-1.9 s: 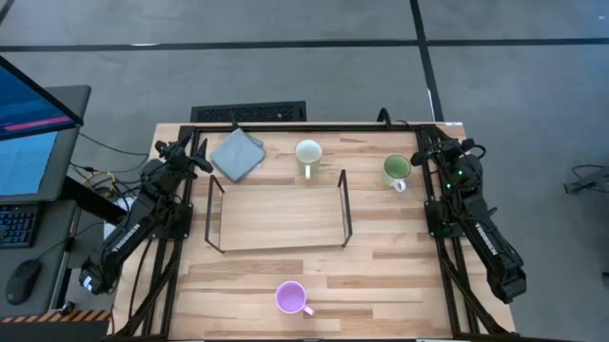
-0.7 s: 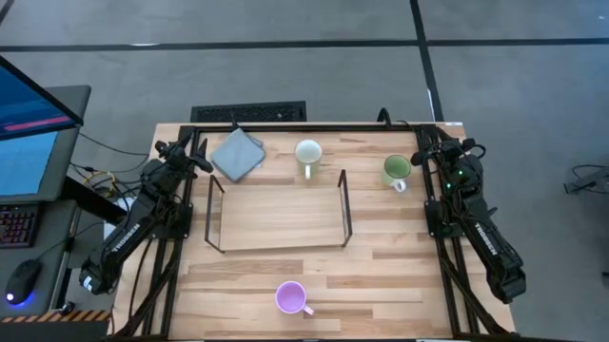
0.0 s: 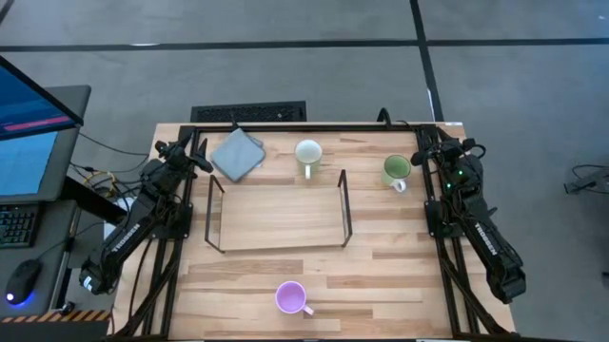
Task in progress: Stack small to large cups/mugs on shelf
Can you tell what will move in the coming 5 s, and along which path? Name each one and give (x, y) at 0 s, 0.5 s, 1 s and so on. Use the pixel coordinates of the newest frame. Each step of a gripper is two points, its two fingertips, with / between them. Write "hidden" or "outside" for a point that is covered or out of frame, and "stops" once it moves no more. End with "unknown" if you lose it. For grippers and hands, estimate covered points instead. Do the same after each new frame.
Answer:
robot's right gripper: (423, 131)/(437, 127) (423, 131)/(437, 127) (423, 131)/(437, 127) (427, 124)/(441, 119) (422, 126)/(435, 119) (419, 129)/(431, 121) (416, 121)/(428, 113) (398, 100)/(407, 92) (354, 120)/(359, 112) (328, 149)/(332, 139) (314, 173)/(320, 156)

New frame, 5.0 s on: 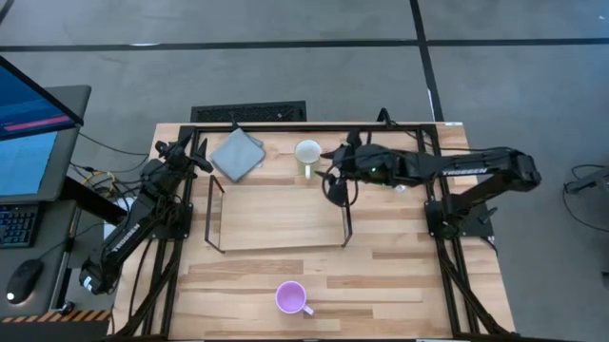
robot's right gripper: (314, 173)/(320, 156) (294, 193)/(299, 176) (293, 190)/(300, 175) (297, 179)/(309, 168) (291, 173)/(305, 167) (293, 177)/(307, 171) (297, 172)/(311, 167) (297, 176)/(311, 171) (299, 178)/(313, 174) (297, 175)/(311, 170) (298, 174)/(312, 169)

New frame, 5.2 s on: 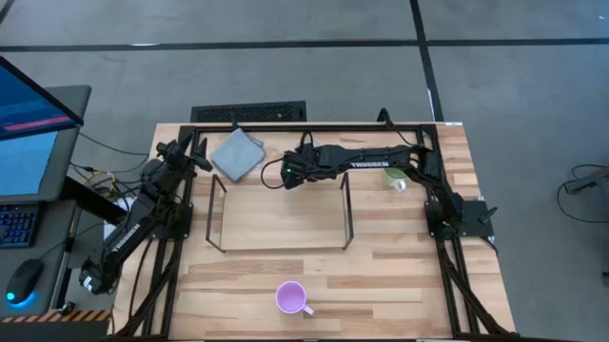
robot's right gripper: (298, 174)/(312, 169) (297, 174)/(311, 170) (297, 174)/(312, 170) (301, 173)/(309, 170) (303, 172)/(307, 171) (303, 172)/(307, 170) (303, 172)/(307, 171) (303, 172)/(306, 171) (303, 172)/(306, 170) (293, 163)/(297, 161) (302, 181)/(306, 180)

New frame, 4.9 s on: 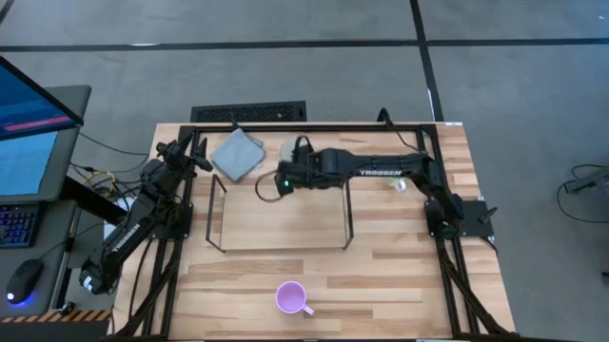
pale green mug with white interior: (296, 157) (308, 177) (319, 197) (321, 203) (320, 204) stops
robot's right gripper: (299, 174)/(304, 173) (315, 206)/(320, 205) (321, 218)/(326, 218) (319, 221)/(323, 220) (319, 224)/(323, 223) (318, 226)/(324, 226) (317, 229)/(323, 228) (316, 229)/(324, 229) (313, 229)/(327, 228) (313, 227)/(328, 225) (304, 216)/(320, 212)

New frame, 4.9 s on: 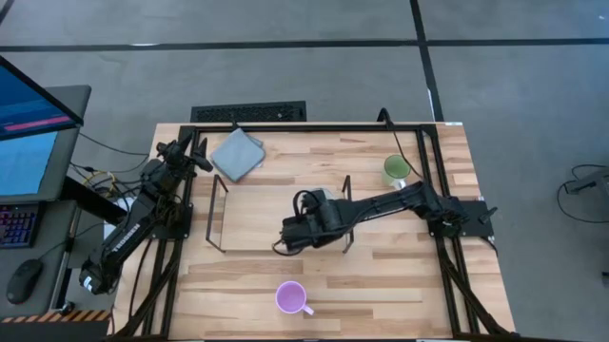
robot's right gripper: (306, 220)/(322, 215) (308, 195)/(323, 186) (342, 152)/(357, 139) (399, 123)/(415, 114) (410, 161)/(424, 157) (404, 182)/(418, 178) (398, 193)/(412, 189) (399, 190)/(413, 186) (394, 185)/(407, 181) stops

